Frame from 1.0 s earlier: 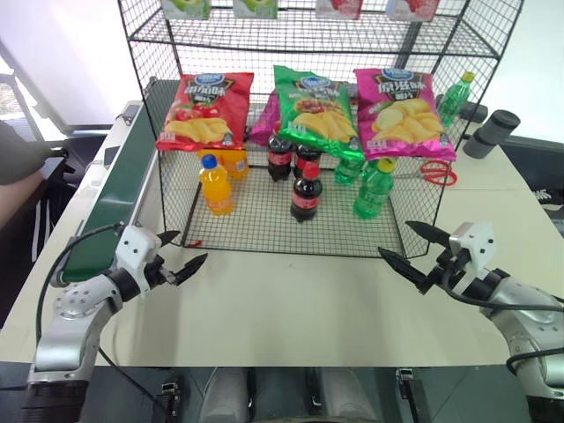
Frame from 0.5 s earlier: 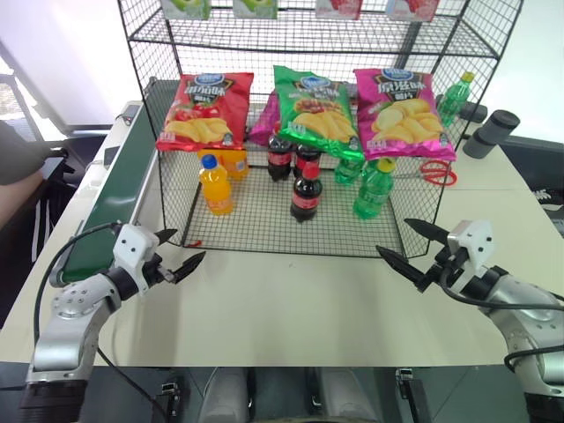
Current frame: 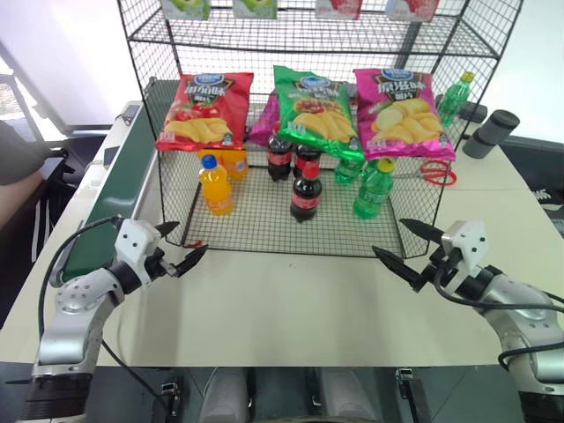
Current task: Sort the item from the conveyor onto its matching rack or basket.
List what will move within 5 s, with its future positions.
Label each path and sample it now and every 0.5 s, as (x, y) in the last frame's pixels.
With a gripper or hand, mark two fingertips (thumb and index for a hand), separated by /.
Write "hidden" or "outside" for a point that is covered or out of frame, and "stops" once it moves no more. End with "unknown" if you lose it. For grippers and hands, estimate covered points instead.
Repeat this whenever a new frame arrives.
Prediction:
cola bottle with red cap: (306, 193) (306, 193) (305, 193) (304, 192) (276, 174) (217, 124) (158, 74) (145, 77) (137, 92) (129, 107) (118, 126)
left gripper: (181, 222)/(209, 245) (186, 225)/(213, 249) (187, 227)/(214, 251) (186, 231)/(214, 254) (170, 230)/(200, 249) (129, 225)/(166, 236) (89, 220)/(131, 223) (66, 223)/(111, 219) (72, 220)/(117, 216) (78, 219)/(121, 212) (75, 219)/(118, 212)
right gripper: (399, 219)/(371, 246) (396, 220)/(368, 246) (392, 221)/(366, 247) (389, 222)/(363, 248) (385, 220)/(360, 246) (379, 214)/(355, 241) (372, 208)/(349, 236) (358, 210)/(335, 238) (344, 213)/(322, 242) (332, 213)/(310, 244) (327, 215)/(306, 247)
human hand: outside (46, 132)/(37, 160) (161, 152)/(162, 176) (263, 160)/(272, 170) (270, 147)/(281, 152) (206, 95)/(220, 97) (143, 43)/(159, 43) outside outside outside outside

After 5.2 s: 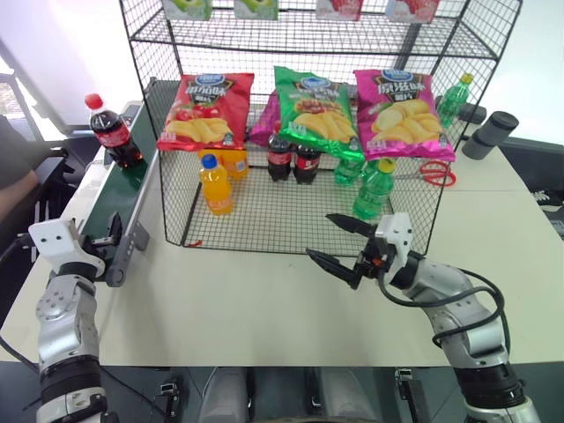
cola bottle with red cap: (114, 134) (102, 159) (88, 187) (76, 208) (128, 207) (237, 214) (267, 221) (296, 227) (307, 215) (306, 197) (296, 191)
left gripper: (74, 219)/(116, 211) (74, 218)/(116, 213) (72, 216)/(116, 213) (66, 214)/(109, 211) (122, 212)/(160, 215) (231, 221)/(262, 240) (261, 222)/(283, 249) (292, 223)/(305, 258) (257, 223)/(276, 255) (219, 222)/(245, 246) (215, 218)/(243, 241)
right gripper: (325, 215)/(305, 249) (317, 217)/(298, 252) (313, 218)/(293, 254) (311, 219)/(292, 255) (306, 215)/(288, 252) (297, 208)/(280, 246) (300, 211)/(281, 245) (302, 214)/(281, 243) (314, 204)/(291, 226) (315, 193)/(291, 202) (307, 184)/(281, 193)

